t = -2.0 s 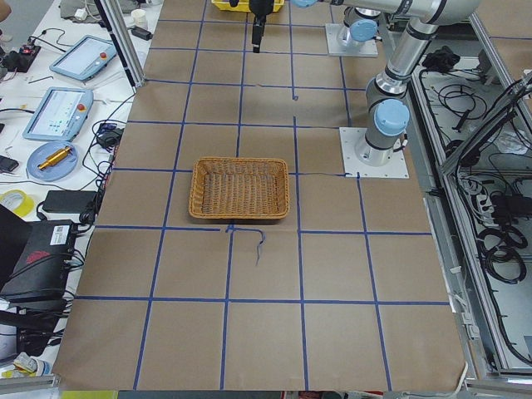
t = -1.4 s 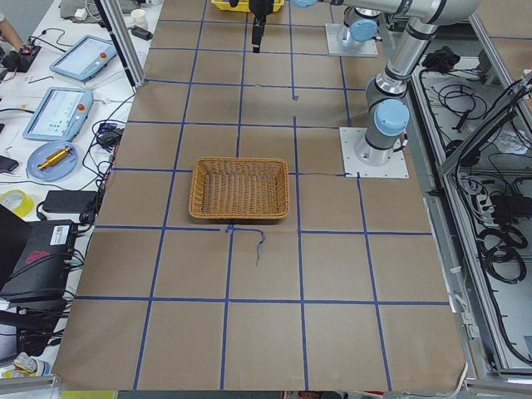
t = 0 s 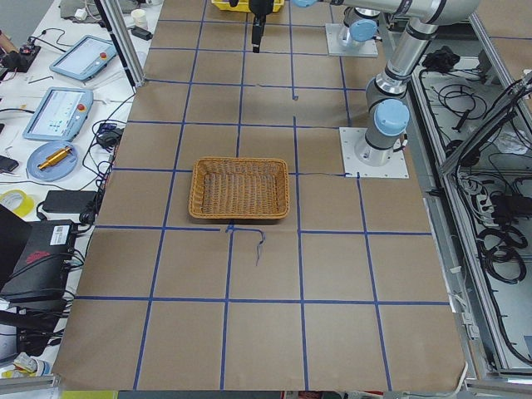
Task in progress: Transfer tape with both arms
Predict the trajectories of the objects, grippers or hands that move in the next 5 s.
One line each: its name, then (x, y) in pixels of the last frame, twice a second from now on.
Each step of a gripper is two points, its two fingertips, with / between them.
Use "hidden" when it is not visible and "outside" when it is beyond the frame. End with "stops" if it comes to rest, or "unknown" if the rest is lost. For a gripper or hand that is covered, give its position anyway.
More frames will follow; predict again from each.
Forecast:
robot's left gripper: (256, 54)/(260, 38) (256, 54)/(260, 38) (256, 54)/(260, 38) (256, 54)/(260, 38) (256, 54)/(260, 38) (256, 54)/(260, 38) (256, 54)/(260, 38) (256, 54)/(260, 38) (256, 54)/(260, 38) (256, 55)/(259, 39) (252, 78)/(256, 60)
robot's right gripper: outside outside outside outside outside (253, 1)/outside outside outside (238, 15)/(238, 12) (230, 62)/(230, 60) (233, 88)/(234, 85)

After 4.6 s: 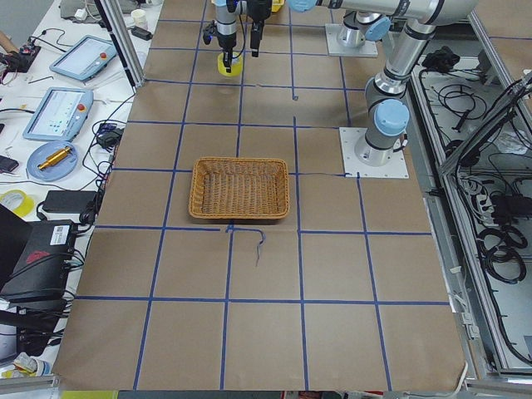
yellow tape roll: (230, 64) (231, 72) (233, 79) (234, 86) (234, 86) (233, 85) (228, 83) (224, 81) (226, 108) (231, 147) (236, 170)
robot's left gripper: (255, 57)/(259, 41) (253, 88)/(256, 69) (257, 106)/(258, 86) (248, 104)/(241, 86) (240, 97)/(232, 82) (238, 96)/(233, 85) (234, 91)/(233, 87) (228, 90)/(227, 86) (221, 109)/(222, 105) (224, 166)/(226, 161) (234, 204)/(236, 200)
robot's right gripper: (230, 72)/(231, 69) (234, 90)/(235, 85) (233, 70)/(234, 58) (239, 16)/(239, 4) outside outside outside stops

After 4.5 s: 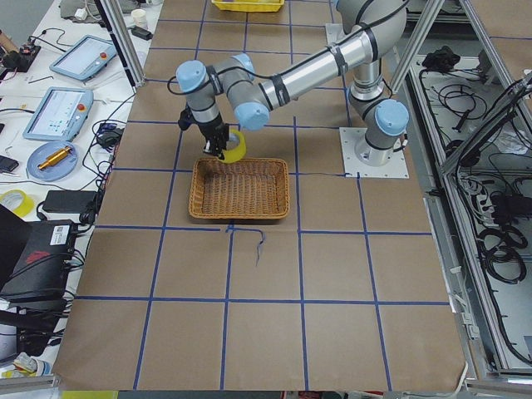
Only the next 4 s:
yellow tape roll: (231, 146) (236, 170) (240, 192) stops
robot's left gripper: (223, 164)/(226, 159) (234, 204)/(236, 199) (228, 190)/(237, 175) (230, 125)/(239, 107) (241, 66)/(244, 51) (239, 56)/(243, 41) (242, 53)/(245, 36) (248, 54)/(250, 38) (248, 55)/(250, 38)

